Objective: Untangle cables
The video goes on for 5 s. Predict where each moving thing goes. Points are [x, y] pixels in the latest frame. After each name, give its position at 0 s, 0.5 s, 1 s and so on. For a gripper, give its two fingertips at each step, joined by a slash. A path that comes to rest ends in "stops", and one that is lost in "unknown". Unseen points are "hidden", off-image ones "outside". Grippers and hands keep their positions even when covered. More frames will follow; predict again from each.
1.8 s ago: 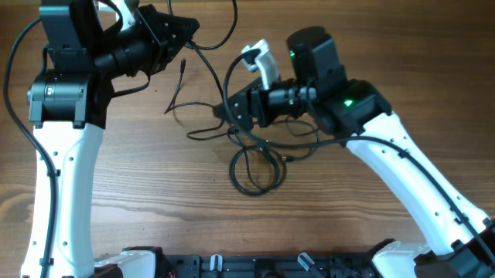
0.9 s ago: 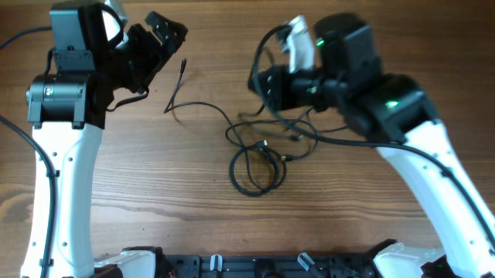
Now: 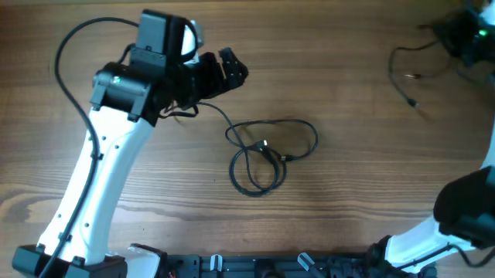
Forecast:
thin black cable: [422, 66] [473, 85] [441, 74] stops
long black cable: [230, 139] [230, 139] [230, 139] [230, 139] [230, 139] [234, 137] [235, 124] [213, 93] [201, 105] [197, 112] [199, 115]
black cable with silver plug: [269, 151] [269, 151] [269, 151] [269, 151] [269, 151] [269, 148] [260, 139] [234, 125] [224, 124] [214, 131] [219, 137]
robot's left gripper: [210, 87]/[246, 71] [218, 87]/[254, 72] [218, 85]/[251, 73] [196, 112]/[226, 99] [212, 117]/[232, 107] [219, 109]/[229, 104] [230, 65]/[230, 65] [217, 37]/[217, 37] [177, 53]/[177, 52] [185, 57]/[185, 57] [186, 62]/[186, 62]
robot's right gripper: [435, 25]/[435, 25] outside [461, 21]/[479, 56] [366, 63]/[397, 80] [361, 73]/[392, 91] [361, 75]/[392, 92] [362, 77]/[394, 94] [327, 84]/[358, 94] [230, 118]/[258, 114] [217, 128]/[236, 129] [208, 104]/[226, 127]

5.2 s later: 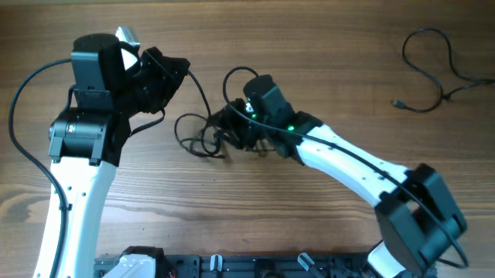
long black cable: [200, 116] [251, 117] [226, 124] [192, 126] [153, 123] [125, 131] [129, 121] [167, 128] [191, 140] [204, 150] [211, 148]
black cable with silver plug: [220, 139] [317, 112] [349, 122] [369, 129] [367, 134] [377, 140] [331, 114] [333, 124] [392, 139] [468, 154] [464, 151]
robot's left gripper: [186, 63]/[186, 63] [175, 75]/[175, 75] [102, 81]/[103, 81] [37, 89]/[37, 89] [14, 76]/[14, 76] outside [55, 23]/[55, 23] [139, 61]/[139, 61] [248, 83]/[248, 83] stops
robot's right gripper: [208, 122]/[216, 132] [285, 95]/[286, 96] [398, 82]/[398, 83] [446, 94]/[446, 95] [472, 98]/[472, 99] [461, 96]/[461, 97] [317, 52]/[318, 52] [279, 65]/[279, 65] [479, 73]/[479, 73] outside [488, 33]/outside

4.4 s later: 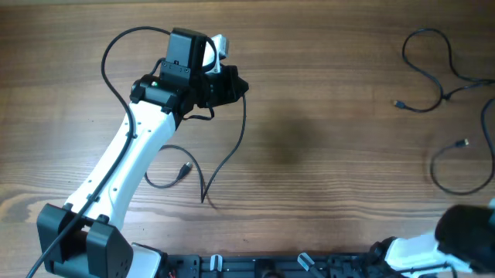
long black cable: [203, 151] [209, 148] [216, 146] [221, 144] [221, 144] [263, 136] [368, 119] [452, 109] [452, 134] [449, 161] [449, 164]
black cable with silver plug: [469, 154] [465, 152] [461, 149] stops
robot's left gripper: [247, 87]/[247, 87] [247, 89]/[247, 88] [221, 82]/[254, 73] [162, 78]/[197, 64] [154, 94]/[189, 80] [154, 97]/[189, 83] stops
robot's right gripper: outside [485, 45]/outside [398, 64]/[434, 86] [320, 111]/[356, 120] [266, 161]/[288, 166] [253, 176]/[256, 177] [367, 42]/[368, 43] outside outside [462, 42]/outside [407, 86]/[435, 122]

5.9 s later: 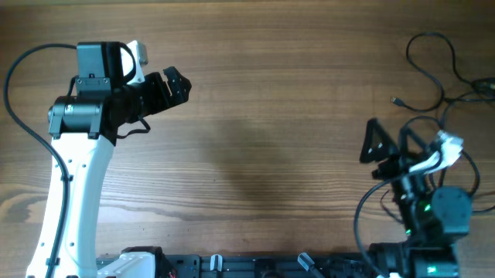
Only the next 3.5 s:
robot's left gripper: [154, 99]/[189, 84] [154, 99]/[189, 84] [154, 99]/[189, 84] [154, 99]/[189, 84] [114, 134]/[158, 131] [133, 138]/[172, 143] [139, 149]/[175, 146] [139, 149]/[174, 146]
robot's right gripper: [370, 122]/[400, 128] [363, 138]/[391, 146] stops

